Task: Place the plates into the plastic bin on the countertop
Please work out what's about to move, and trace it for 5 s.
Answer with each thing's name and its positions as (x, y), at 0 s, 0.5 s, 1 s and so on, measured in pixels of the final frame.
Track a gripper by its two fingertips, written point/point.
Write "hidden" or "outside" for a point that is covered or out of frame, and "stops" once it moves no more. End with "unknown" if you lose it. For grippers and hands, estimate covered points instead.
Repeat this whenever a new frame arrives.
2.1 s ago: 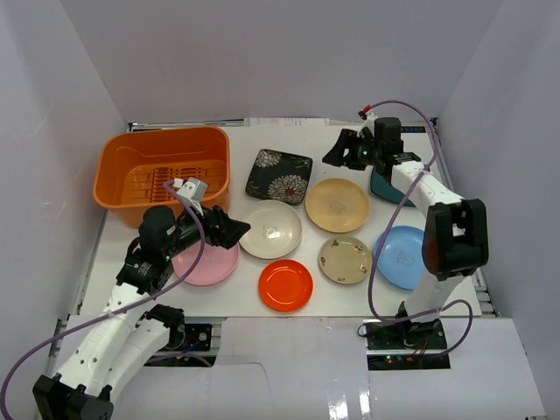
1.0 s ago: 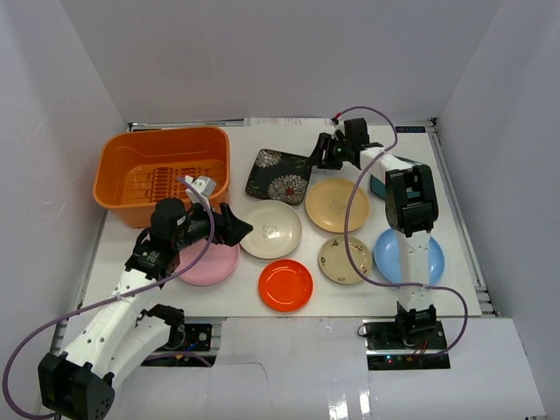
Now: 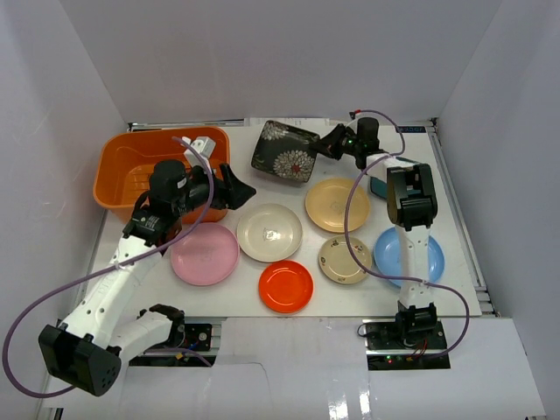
black floral square plate: (285, 151) (290, 143) (284, 167) (246, 152) (202, 140) (172, 143) (175, 146) (177, 169) (180, 180) stops
robot's left gripper: (235, 187)/(255, 190) (239, 169)/(260, 167) (256, 168)/(257, 168) (228, 165)/(229, 165) (152, 153)/(153, 152) (147, 152)/(148, 151) (154, 154)/(154, 154) (150, 178)/(151, 177) (148, 189)/(163, 171) (150, 183)/(172, 166) (153, 171)/(176, 155)
robot's right gripper: (310, 146)/(310, 146) (315, 133)/(315, 134) (308, 154)/(308, 154) (308, 147)/(310, 153) (314, 165)/(316, 171) (314, 170)/(320, 174) (315, 172)/(323, 175) (314, 173)/(323, 176) (314, 176)/(324, 179) (350, 170)/(357, 174) (422, 174)/(435, 189)

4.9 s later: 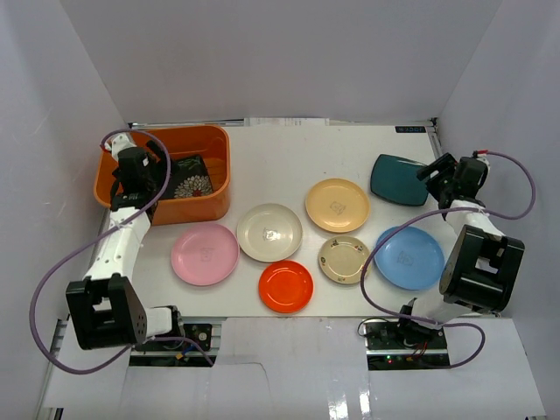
teal square plate: (400, 180) (400, 180) (392, 173) (344, 152) (308, 153) (248, 144) (208, 148) (186, 164) (175, 175) (178, 179) (181, 180)
robot's left gripper: (149, 177)/(171, 160) (228, 159)/(250, 160) (250, 166)/(267, 169) (269, 159)/(283, 156) (274, 166)/(281, 164) (256, 158)/(256, 158) (162, 157)/(162, 157) (156, 171)/(156, 171) (149, 183)/(162, 167) (152, 173)/(175, 158) (142, 176)/(167, 162)
robot's right gripper: (417, 172)/(431, 187) (417, 193)/(426, 207) (412, 187)/(412, 187) (378, 153)/(378, 153) (332, 162)/(332, 162) (321, 165)/(325, 173) (318, 194)/(327, 196) (317, 206)/(328, 206) (316, 210)/(328, 210) (326, 215)/(337, 216) (338, 204)/(354, 205)

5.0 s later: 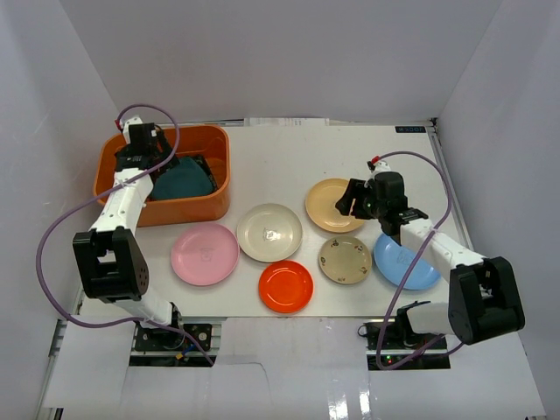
blue round plate: (409, 258) (409, 258) (409, 258) (417, 253) (386, 174) (250, 114) (173, 152) (176, 171) (178, 178) stops
robot's left gripper: (142, 175)/(168, 162) (151, 164)/(178, 151) (274, 202)/(299, 210) (281, 231)/(303, 241) (278, 210)/(300, 217) (177, 161)/(208, 155) (152, 164)/(186, 157) (161, 164)/(195, 158) (205, 190)/(233, 187) (231, 241)/(257, 239) (228, 220)/(252, 221)
robot's right gripper: (337, 205)/(352, 206) (358, 202)/(376, 205) (377, 227)/(393, 231) (386, 235)/(386, 235) (366, 171)/(366, 171) (234, 122)/(234, 122) (161, 172)/(161, 172) (160, 176)/(172, 160) (257, 145)/(259, 143) (365, 203)/(381, 209) (357, 218)/(366, 221)

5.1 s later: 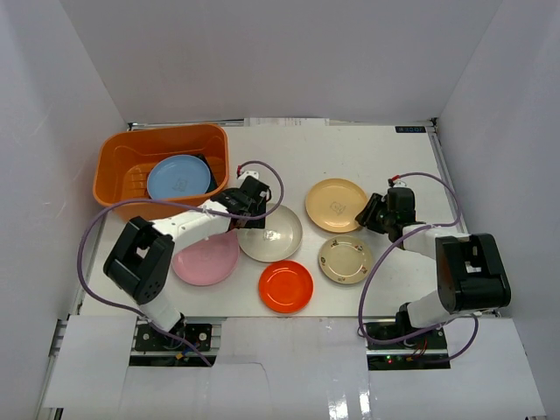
cream round plate: (270, 232) (281, 223) (278, 176) (196, 141) (180, 169) (178, 177) hidden hidden hidden hidden hidden
yellow round plate: (337, 206) (336, 203) (344, 173) (304, 153) (234, 143) (200, 152) (184, 171) (178, 178) stops
pink round plate: (205, 254) (205, 254) (205, 254) (205, 254) (205, 254) (205, 254) (205, 254) (205, 254) (205, 254) (205, 254) (193, 229)
robot's left gripper: (232, 220)/(255, 221) (250, 216)/(250, 216) (248, 170)/(248, 170) (141, 159)/(141, 159) (141, 186)/(162, 168) (143, 133)/(168, 115) (177, 142)/(203, 135) (221, 191)/(240, 192) (234, 210)/(254, 213) (210, 202)/(234, 213) (181, 184)/(210, 190)
robot's right gripper: (357, 217)/(365, 221) (364, 213)/(364, 213) (373, 187)/(373, 187) (343, 155)/(343, 155) (257, 131)/(257, 131) (224, 141)/(224, 141) (190, 163)/(200, 158) (272, 167)/(272, 167) (282, 227)/(292, 224) (233, 250)/(240, 247) (237, 232)/(237, 232)

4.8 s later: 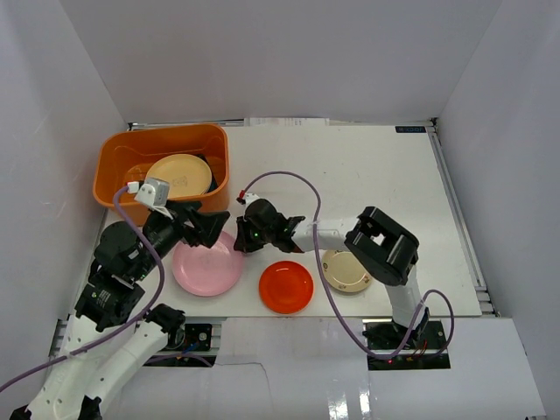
pink round plate: (208, 262) (174, 186) (165, 154) (172, 167) (178, 174) stops
small red-orange plate: (285, 286) (285, 286) (285, 286) (285, 286) (285, 286) (285, 286) (285, 286) (286, 260) (287, 228) (199, 157) (176, 167)
small beige patterned plate: (347, 268) (347, 268) (347, 268) (347, 268) (347, 268) (347, 268) (347, 268) (346, 259) (344, 248) (325, 231) (278, 202)
robot's left gripper: (202, 200)/(228, 210) (152, 181)/(182, 187) (161, 178)/(192, 182) (179, 200)/(208, 200) (196, 224)/(222, 220) (234, 268)/(256, 265) (253, 283)/(273, 283) (266, 283)/(266, 283) (264, 234)/(264, 234) (179, 154)/(179, 154) (149, 179)/(159, 170)
robot's right gripper: (235, 247)/(235, 247) (201, 168)/(201, 168) (198, 146)/(198, 146) (187, 151)/(196, 149) (233, 152)/(237, 151) (340, 235)/(356, 237) (368, 257)/(380, 264) (365, 268)/(368, 270) (367, 251)/(367, 251) (351, 233)/(351, 233) (311, 198)/(311, 198)

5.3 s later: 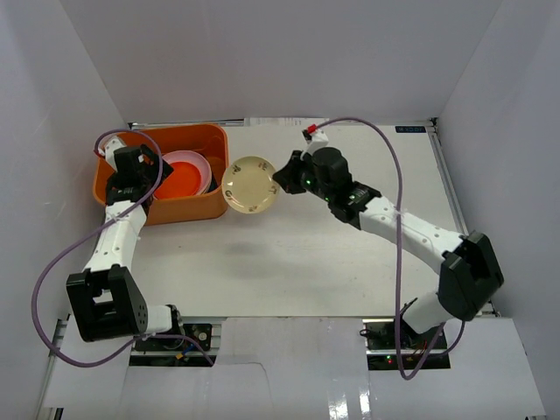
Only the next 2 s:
small beige patterned plate: (250, 185) (200, 166) (175, 178) stops
robot's left gripper: (144, 186)/(164, 167) (180, 134)/(206, 127) (184, 152)/(211, 150) (178, 155)/(206, 159) (198, 192)/(222, 199)
robot's right gripper: (274, 176)/(274, 176) (210, 139)/(210, 139) (185, 160)/(200, 157) (235, 172)/(259, 163) (332, 221)/(356, 215)

